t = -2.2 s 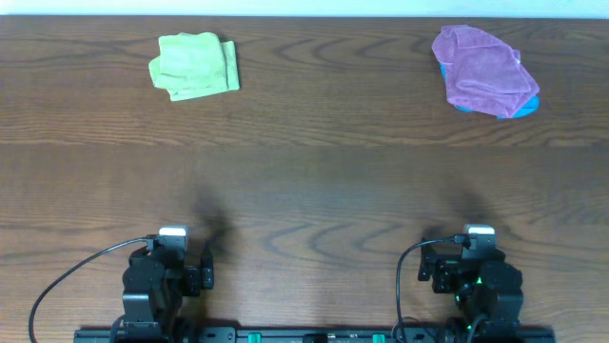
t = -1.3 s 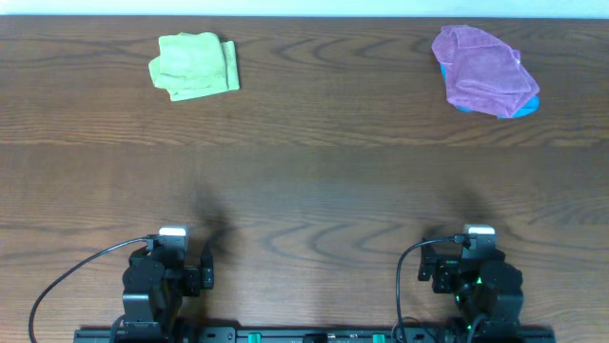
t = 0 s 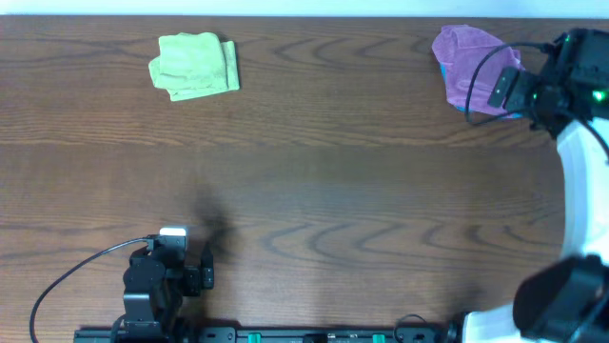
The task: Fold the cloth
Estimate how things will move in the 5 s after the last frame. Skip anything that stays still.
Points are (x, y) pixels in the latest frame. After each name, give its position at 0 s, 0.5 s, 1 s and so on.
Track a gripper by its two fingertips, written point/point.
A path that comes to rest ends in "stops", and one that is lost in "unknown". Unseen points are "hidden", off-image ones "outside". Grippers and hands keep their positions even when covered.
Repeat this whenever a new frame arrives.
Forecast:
purple cloth: (483, 71) (483, 71) (483, 71) (480, 72) (462, 77) (444, 83) (336, 167) (314, 164) (313, 140) (313, 133) (313, 133)
robot's right gripper: (498, 85)/(546, 103) (488, 69)/(530, 86) (469, 78)/(506, 92) (485, 83)/(488, 84) (494, 62)/(494, 62) (471, 69)/(471, 69) (356, 160)/(356, 160) (316, 147)/(316, 147) (352, 110)/(388, 98) (341, 154)/(369, 147) (336, 163)/(359, 162)

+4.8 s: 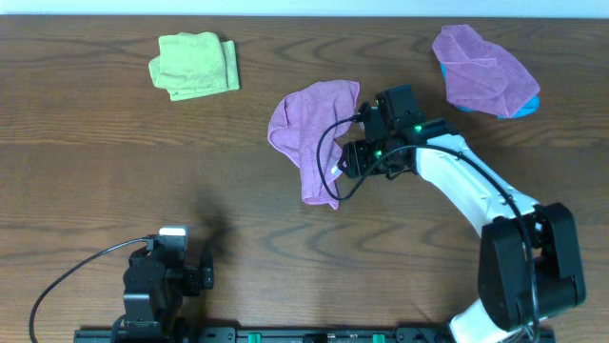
purple cloth: (313, 133) (313, 133) (317, 134) (332, 135) (343, 137) (346, 138) (349, 140) (349, 140) (349, 140) (350, 139) (341, 117)
robot's left gripper: (159, 241)/(206, 244) (159, 241)/(206, 244) (159, 240)/(206, 244) (201, 219)/(242, 236) (218, 224)/(251, 234) (256, 240)/(282, 230) (279, 210)/(299, 191) (300, 220)/(320, 194) (324, 209)/(346, 184) (341, 205)/(349, 196) (327, 182)/(328, 181)
robot's right gripper: (340, 165)/(364, 163) (333, 166)/(353, 167) (341, 166)/(341, 166) (396, 137)/(396, 137) (423, 139)/(423, 139) (424, 141)/(424, 141) (424, 144)/(424, 144) (424, 144)/(424, 144) (424, 145)/(424, 145) (423, 145)/(423, 145) (418, 145)/(418, 145)

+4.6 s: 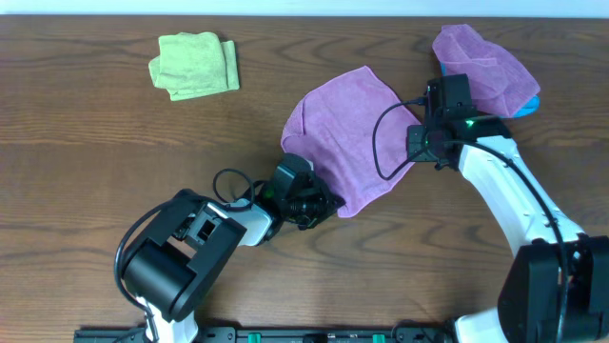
purple cloth: (350, 139) (339, 112) (328, 85) (317, 111) (310, 147) (308, 152) (304, 138) (304, 133) (303, 132) (302, 130) (299, 124)
robot's left gripper: (342, 204)/(344, 202) (317, 163)/(318, 162) (278, 58)/(278, 57) (259, 124)/(259, 124) (254, 203)/(255, 203) (252, 193)/(253, 193) (247, 143)/(247, 143) (250, 122)/(251, 122) (250, 120)/(251, 120) (239, 122)/(260, 110) (238, 96)/(264, 82)
robot's right gripper: (423, 145)/(423, 145) (413, 142)/(413, 142) (393, 69)/(393, 69) (390, 122)/(390, 122) (376, 183)/(376, 183) (374, 174)/(374, 174) (363, 134)/(363, 134) (355, 107)/(355, 107) (359, 107)/(359, 107) (350, 115)/(370, 110) (360, 105)/(383, 101)

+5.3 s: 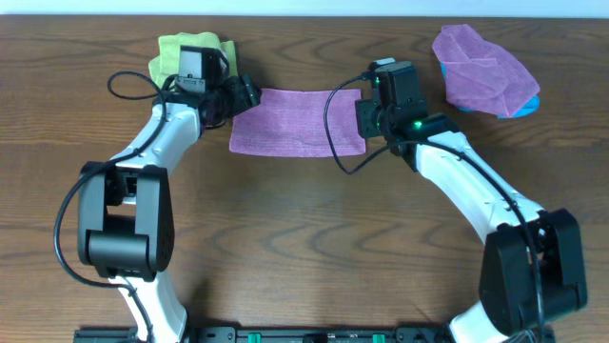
robot's left gripper: (232, 102)/(259, 90) (228, 91)/(254, 81) (242, 93)/(254, 89) (255, 92)/(256, 92) (256, 93)/(256, 93) (248, 96)/(263, 91) (242, 100)/(257, 95) (246, 102)/(261, 97) (255, 105)/(258, 104) (247, 109)/(247, 109) (236, 121)/(237, 121)
robot's right gripper: (359, 108)/(382, 104) (364, 100)/(385, 98) (373, 101)/(392, 100) (373, 103)/(393, 102) (359, 95)/(380, 94) (354, 93)/(373, 93) (354, 93)/(372, 93) (353, 94)/(371, 95) (355, 97)/(364, 98) (357, 105)/(357, 105) (360, 107)/(360, 107)

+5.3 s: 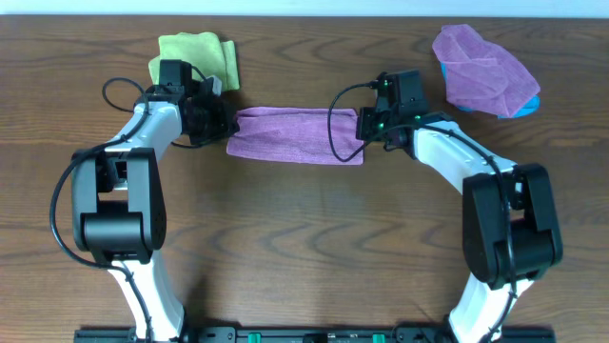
robot's left gripper: (237, 128)/(238, 127) (229, 138)/(230, 137) (228, 120)/(228, 120) (223, 118)/(224, 118) (211, 94)/(213, 93) (263, 115)/(264, 115) (259, 123)/(260, 123) stops
robot's right gripper: (360, 123)/(360, 123) (355, 132)/(355, 132) (355, 119)/(355, 119) (356, 117)/(360, 117) (352, 99)/(381, 100) (357, 128)/(379, 141) (349, 163)/(365, 181) (344, 151)/(361, 169) (332, 126)/(344, 140) (340, 122)/(340, 122) (310, 104)/(310, 104)

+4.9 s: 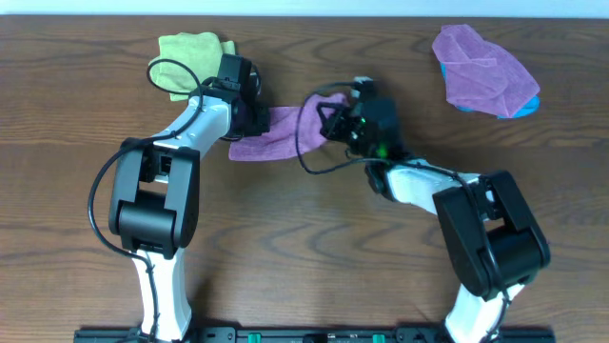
purple cloth: (287, 130) (272, 131) (262, 133) (256, 136) (250, 138) (246, 142) stops
robot's left gripper: (261, 126)/(262, 126) (261, 125)/(261, 125) (237, 111)/(238, 111) (205, 89)/(205, 89) (194, 88)/(194, 88) (193, 88)/(194, 88) (173, 115)/(204, 102) (173, 143)/(206, 120) (194, 178)/(222, 154) (209, 179)/(232, 154) (224, 160)/(250, 138)
robot's right gripper: (319, 106)/(319, 106) (283, 109)/(283, 109) (263, 122)/(263, 122) (249, 131)/(249, 131) (215, 159)/(225, 154) (210, 142)/(223, 137) (267, 114)/(304, 110) (366, 146)/(412, 133) (408, 225)/(453, 220) (409, 230)/(453, 227) (408, 239)/(451, 237)

